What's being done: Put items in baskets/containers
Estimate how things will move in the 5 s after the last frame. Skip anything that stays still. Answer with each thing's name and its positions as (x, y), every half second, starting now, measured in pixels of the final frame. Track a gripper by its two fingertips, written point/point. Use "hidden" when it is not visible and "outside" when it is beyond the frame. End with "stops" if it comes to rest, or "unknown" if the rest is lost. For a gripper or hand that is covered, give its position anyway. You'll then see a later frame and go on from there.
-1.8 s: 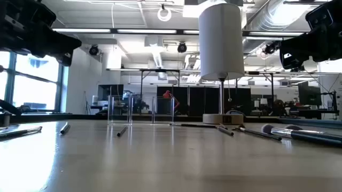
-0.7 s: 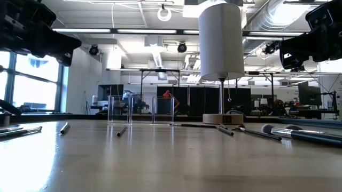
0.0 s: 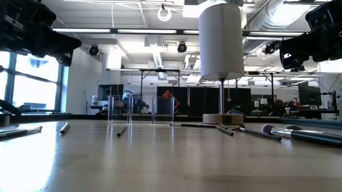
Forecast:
robot's left gripper: (79, 43)/(79, 43) (79, 43)/(79, 43) (92, 25)/(92, 25) (133, 16)/(133, 16) (162, 19)/(162, 19) (136, 61)/(138, 60) (132, 98)/(143, 96) (127, 120)/(137, 120) (126, 119)/(136, 119) (122, 127)/(132, 128) (122, 134)/(132, 134)

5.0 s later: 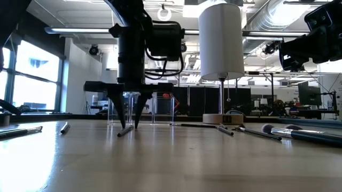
thin black makeup brush: (126, 131) (128, 131) (151, 83) (144, 60) (144, 77) (143, 90) (142, 103) (143, 107) stops
robot's left gripper: (122, 134)/(132, 134) (132, 134)/(132, 134) (154, 72)/(154, 72) (145, 42)/(145, 42) (146, 61)/(146, 61) (147, 70)/(147, 70) (148, 73)/(153, 72) (172, 27)/(177, 23) outside (178, 14)/(178, 13) (120, 21)/(120, 21)
robot's right gripper: (280, 48)/(280, 48) (280, 48)/(280, 48) (280, 48)/(280, 48) (280, 50)/(279, 50) (280, 50)/(279, 50) (280, 50)/(279, 50) (280, 50)/(279, 50) (280, 50)/(279, 50) (280, 49)/(280, 50) (276, 42)/(276, 42) (251, 30)/(251, 30)

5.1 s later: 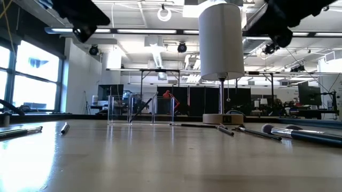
large powder brush: (315, 133) (315, 133) (315, 133) (315, 133) (316, 126) (315, 109) (282, 75) (170, 58) (138, 72) (121, 90) (118, 103)
robot's left gripper: (109, 22)/(109, 22) (78, 12)/(78, 12) (72, 19)/(72, 19) (72, 20)/(72, 20) (71, 20)/(71, 20) (70, 19)/(70, 19) (75, 22)/(75, 22) (82, 28)/(82, 28) stops
robot's right gripper: (247, 37)/(247, 37) (262, 72)/(262, 72) (281, 110)/(289, 110) (295, 129)/(308, 127) (292, 132)/(293, 132) (289, 106)/(289, 106) (246, 59)/(246, 59) (159, 27)/(159, 27) (126, 35)/(126, 35) (119, 63)/(119, 63) (130, 50)/(132, 52)

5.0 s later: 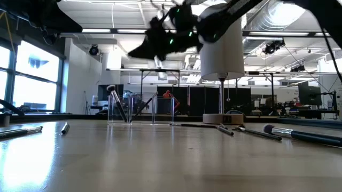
small black brush with silver ferrule: (65, 129) (65, 129) (65, 129) (65, 129) (65, 129) (65, 129) (65, 129) (75, 127) (139, 109) (176, 64) (172, 69)
robot's left gripper: (83, 29)/(83, 29) (89, 28)/(89, 21) (88, 50)/(95, 45) (65, 97)/(79, 97) (60, 111)/(75, 112) (62, 126)/(77, 127) (66, 127)/(78, 127) (82, 124)/(82, 124) (149, 103)/(149, 103) (179, 45)/(179, 45) (177, 53)/(177, 53)
robot's right gripper: (130, 50)/(132, 52) (183, 41)/(185, 42) (255, 82)/(255, 82) (288, 84)/(288, 84) (296, 78)/(296, 78) (296, 77)/(296, 78) (297, 78)/(297, 78) (299, 78)/(299, 78) (296, 77)/(296, 77) (285, 77)/(285, 77) (273, 72)/(273, 72)

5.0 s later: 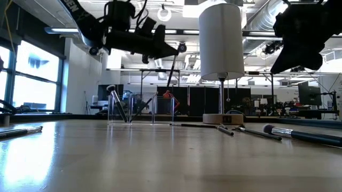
small black brush with silver ferrule: (172, 69) (165, 81) (165, 97) (165, 106) stops
long black makeup brush: (258, 133) (258, 133) (258, 133) (258, 133) (258, 133) (258, 133) (258, 133) (258, 133) (258, 133) (237, 98) (209, 75)
slim dark makeup brush: (225, 131) (225, 131) (225, 131) (225, 131) (225, 131) (225, 131) (225, 131) (225, 131) (223, 131) (211, 131) (194, 131)
large powder brush: (304, 136) (304, 136) (304, 136) (304, 136) (304, 136) (304, 136) (304, 136) (304, 136) (304, 136) (317, 133) (327, 131)
robot's left gripper: (177, 53)/(177, 53) (172, 62)/(172, 62) (171, 64)/(173, 62) (179, 36)/(182, 34) (167, 49)/(168, 48) (146, 61)/(146, 61) (109, 33)/(109, 33) (81, 30)/(81, 30) (77, 33)/(77, 33) (75, 31)/(75, 31) (80, 33)/(80, 33)
robot's right gripper: (273, 72)/(273, 72) (269, 71)/(269, 71) (269, 71)/(269, 71) (265, 67)/(265, 67) (262, 64)/(262, 64) (253, 57)/(253, 57) (238, 77)/(238, 77) (236, 112)/(247, 113) (235, 136)/(246, 136) (227, 118)/(228, 119) (179, 46)/(180, 47)

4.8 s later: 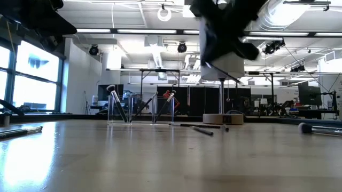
long black makeup brush: (221, 72) (190, 79) (159, 86) (141, 91) (143, 96) (145, 100) (146, 103) stops
slim dark makeup brush: (202, 131) (182, 131) (162, 131) (151, 131) (153, 131) (154, 131) (154, 131) (153, 131) (154, 131) (153, 131) (143, 130)
robot's left gripper: (76, 31)/(76, 31) (82, 34)/(82, 34) (81, 34)/(81, 34) (82, 36)/(82, 34) (85, 38)/(85, 31) (100, 43)/(102, 36) (134, 54)/(143, 47) (146, 102)/(159, 100) (144, 110)/(157, 108) (139, 126)/(152, 125) (139, 128)/(151, 128)
robot's right gripper: (202, 65)/(202, 65) (151, 36)/(152, 37) (144, 60)/(144, 60) (142, 54)/(145, 58) (170, 30)/(171, 31) (225, 63)/(225, 63) (274, 90)/(274, 90) (291, 79)/(291, 79) (296, 78)/(296, 78) stops

